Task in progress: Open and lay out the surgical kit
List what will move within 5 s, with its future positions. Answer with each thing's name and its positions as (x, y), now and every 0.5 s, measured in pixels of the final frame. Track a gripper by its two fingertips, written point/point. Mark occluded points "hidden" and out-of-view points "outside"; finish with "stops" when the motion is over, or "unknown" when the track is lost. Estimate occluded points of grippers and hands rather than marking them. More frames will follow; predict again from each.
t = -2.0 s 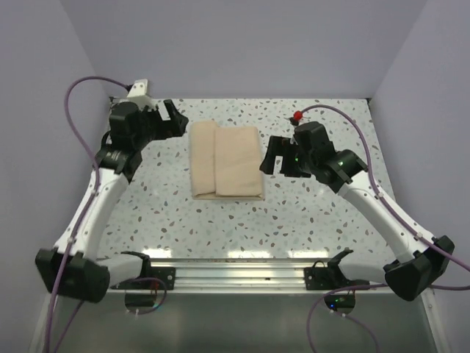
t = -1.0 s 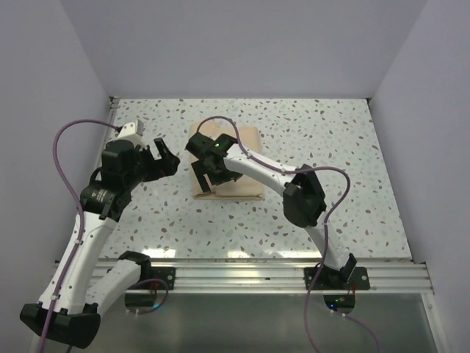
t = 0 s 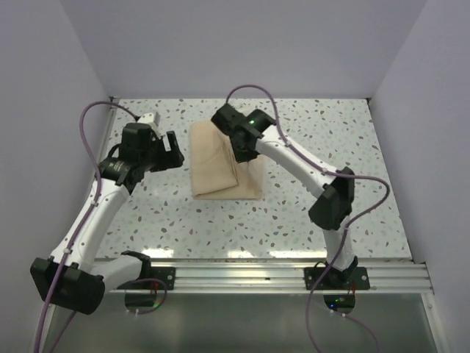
beige cloth wrap: (227, 161) (248, 163) (252, 165) (241, 163) (234, 166) (234, 166) (235, 167) (235, 168) (234, 172) (232, 198) (232, 200)
robot's left gripper: (161, 161)/(183, 158) (218, 179)/(238, 185) (227, 175)/(228, 175) (140, 151)/(165, 144) (137, 197)/(163, 188) (132, 210)/(159, 198) (131, 211)/(158, 200) (135, 189)/(163, 180) (139, 166)/(167, 158) (136, 133)/(164, 122) (132, 156)/(157, 147)
robot's right gripper: (249, 158)/(249, 158) (292, 192)/(319, 187) (295, 166)/(324, 165) (292, 132)/(318, 136) (296, 126)/(314, 132) (295, 133)/(306, 137) (300, 134)/(300, 134) (290, 134)/(290, 134) (295, 209)/(295, 209) (296, 234)/(319, 235) (275, 183)/(303, 187)

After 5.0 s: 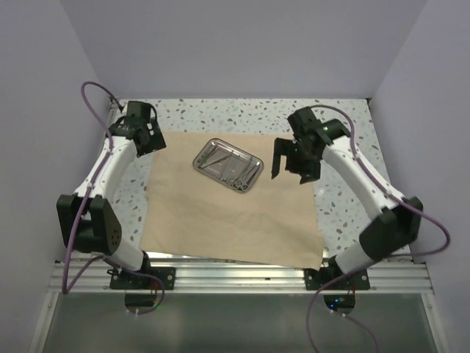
beige cloth wrap: (232, 200) (232, 200) (232, 200) (231, 192) (233, 181) stops
steel instrument tray: (228, 165) (228, 165) (228, 165) (226, 154) (227, 140) (228, 135) stops
flat steel tweezers: (216, 161) (216, 161) (216, 161) (215, 151) (215, 137) (217, 132) (217, 132) (217, 132) (217, 132) (216, 133) hidden
thin steel tweezers: (208, 155) (208, 155) (208, 155) (207, 145) (208, 132) (209, 127) (209, 127) (209, 127) (209, 127) (208, 129) hidden
robot's left gripper: (132, 156)/(157, 148) (148, 154)/(170, 148) (148, 157)/(167, 152) (159, 142)/(159, 142) (156, 123)/(159, 121) (141, 120)/(160, 106) (153, 163)/(175, 153) (157, 188)/(176, 180) (157, 197)/(175, 188) (157, 199)/(175, 191) (159, 195)/(176, 187)
robot's right gripper: (275, 177)/(302, 182) (302, 137)/(323, 146) (299, 149)/(314, 154) (300, 143)/(301, 143) (299, 114)/(300, 114) (299, 104)/(319, 118) (231, 135)/(245, 138) (216, 147)/(229, 149) (218, 151)/(231, 152) (219, 162)/(225, 161) (214, 156)/(222, 155)

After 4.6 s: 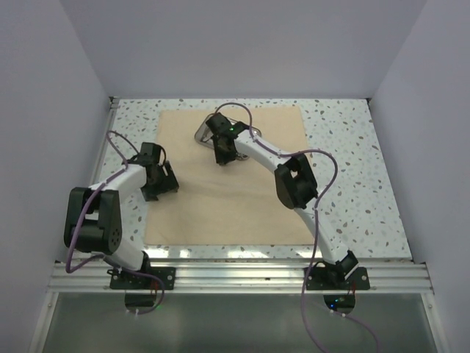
steel instrument tray: (228, 136) (229, 136) (230, 136) (231, 136) (231, 136) (230, 136) (229, 139) (227, 145) stops
flat steel tweezers: (216, 134) hidden hidden hidden hidden hidden hidden (217, 143) stops
robot's left gripper: (158, 198)/(175, 190) (159, 194)/(176, 187) (160, 194)/(177, 186) (160, 193)/(176, 186) (159, 193)/(176, 187) (160, 194)/(177, 188) (160, 192)/(177, 186) (159, 191)/(176, 186) (154, 188)/(172, 182) (153, 180)/(171, 174) (153, 180)/(171, 174)
robot's right gripper: (221, 164)/(225, 163) (211, 149)/(220, 149) (208, 150)/(217, 149) (206, 144)/(214, 143) (214, 134)/(221, 135) (211, 143)/(217, 143) (221, 151)/(225, 150) (231, 163)/(236, 163) (238, 152)/(245, 152) (258, 129)/(265, 130) (264, 149)/(269, 149)

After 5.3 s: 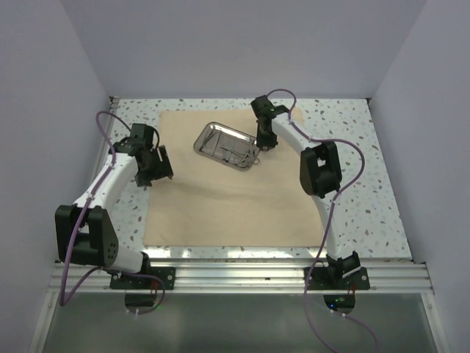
robot's left gripper: (152, 184)/(170, 178) (152, 187)/(170, 180) (151, 187)/(169, 180) (151, 188)/(169, 181) (151, 189)/(169, 182) (151, 189)/(169, 182) (151, 189)/(169, 182) (151, 189)/(169, 182) (150, 190)/(169, 184) (152, 174)/(170, 167) (188, 151)/(203, 149)
robot's right gripper: (263, 149)/(268, 149) (260, 142)/(265, 142) (257, 142)/(262, 142) (258, 143)/(262, 144) (260, 144)/(265, 145) (256, 136)/(272, 139) (257, 143)/(271, 146) (261, 146)/(265, 147) (261, 135)/(264, 135) (250, 126)/(270, 132) (273, 132)/(295, 139)

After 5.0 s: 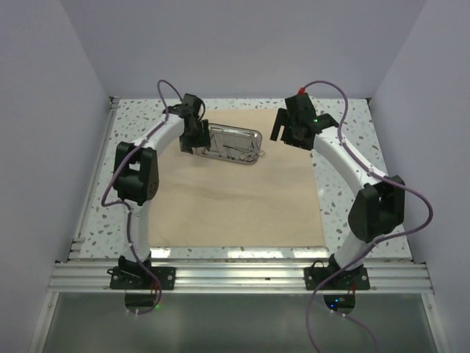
flat steel tweezers: (218, 143) (218, 143) (218, 143) (218, 143) (212, 149) (190, 198) (191, 213) (189, 208) (191, 209) (189, 215) (189, 215)
robot's left gripper: (193, 152)/(208, 150) (213, 141)/(227, 137) (215, 140)/(224, 137) (218, 138)/(218, 138) (215, 125)/(215, 125) (191, 194)/(191, 194) (194, 205)/(194, 205) (195, 184)/(195, 184) (189, 208)/(195, 208) (206, 142)/(220, 142) (209, 136)/(218, 135)
robot's right gripper: (275, 138)/(298, 145) (296, 160)/(321, 166) (300, 171)/(325, 176) (303, 173)/(328, 178) (301, 167)/(326, 172) (297, 161)/(322, 167) (298, 169)/(322, 174) (298, 170)/(321, 175) (297, 168)/(321, 173) (295, 169)/(318, 173) (295, 173)/(318, 178)

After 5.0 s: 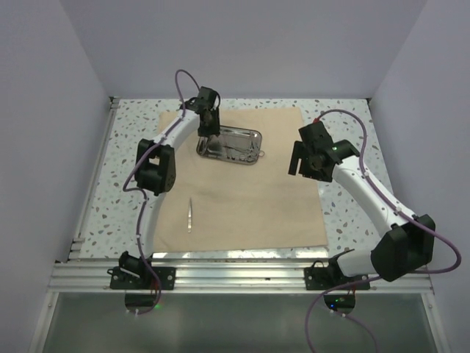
thin steel tweezers: (208, 140) (208, 140) (208, 140) (208, 140) (207, 140) (206, 140) (206, 140) (205, 140) (196, 143) (187, 199) (183, 213)
robot's left gripper: (209, 136)/(218, 135) (213, 132)/(221, 131) (212, 135)/(219, 134) (210, 133)/(217, 132) (210, 129)/(217, 128) (209, 128)/(216, 128) (209, 134)/(213, 134) (208, 134)/(208, 134) (197, 131)/(197, 131) (187, 203)/(190, 202) (176, 201)/(194, 197)
robot's right gripper: (295, 173)/(318, 178) (298, 179)/(321, 184) (298, 181)/(321, 186) (298, 181)/(321, 186) (298, 184)/(322, 189) (299, 184)/(322, 190) (297, 185)/(320, 190) (295, 180)/(318, 185) (288, 168)/(311, 172) (242, 142)/(262, 142) (233, 141)/(250, 140)

